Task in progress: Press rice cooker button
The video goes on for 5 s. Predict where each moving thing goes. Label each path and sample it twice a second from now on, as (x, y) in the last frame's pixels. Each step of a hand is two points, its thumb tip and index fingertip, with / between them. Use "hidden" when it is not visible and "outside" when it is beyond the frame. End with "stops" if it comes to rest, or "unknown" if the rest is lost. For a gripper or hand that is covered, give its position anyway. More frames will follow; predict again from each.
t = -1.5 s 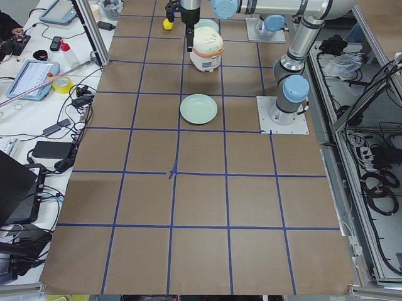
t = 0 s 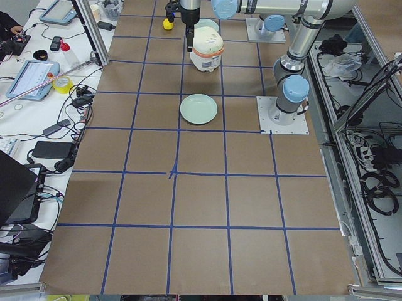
human hand: (18, 33)/(22, 31) (14, 31)/(18, 29) (11, 28)/(15, 27) (7, 26)/(11, 25) (11, 29)/(16, 28) (16, 32)/(20, 31) stops

